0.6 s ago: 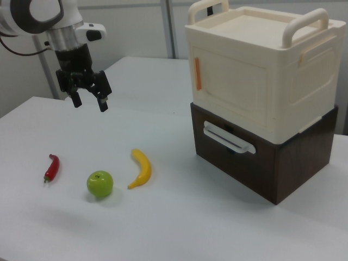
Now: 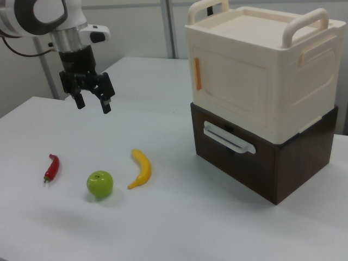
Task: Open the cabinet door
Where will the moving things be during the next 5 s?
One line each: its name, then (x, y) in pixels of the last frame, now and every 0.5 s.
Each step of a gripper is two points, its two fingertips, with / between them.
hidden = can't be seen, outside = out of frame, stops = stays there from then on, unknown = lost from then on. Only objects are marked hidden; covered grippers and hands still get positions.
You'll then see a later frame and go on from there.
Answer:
cream cabinet door with orange handle: (229, 85) (229, 85) (229, 85) (229, 85) (229, 85) (229, 85) (229, 85) (229, 86) (227, 86) (226, 87) (223, 89)
gripper: (107, 112)/(83, 108) (134, 102)/(116, 95) (179, 87)/(162, 78) (199, 83)/(180, 75) (204, 81)/(187, 76) (204, 78)/(191, 74) (202, 79)/(193, 76) (200, 78)/(197, 77) (198, 79)/(195, 78) (190, 83)/(185, 82) (176, 74)/(159, 67)

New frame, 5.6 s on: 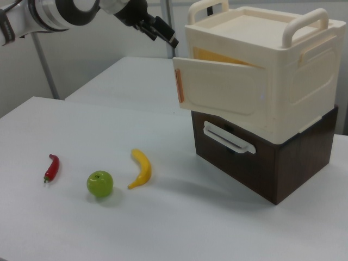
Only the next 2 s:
cream cabinet door with orange handle: (221, 90) (219, 92) (216, 96) (215, 107) (221, 119)
gripper: (176, 45)/(157, 39) (189, 50)/(169, 43) (185, 68)/(167, 60) (177, 89)/(157, 84) (165, 95)/(143, 87)

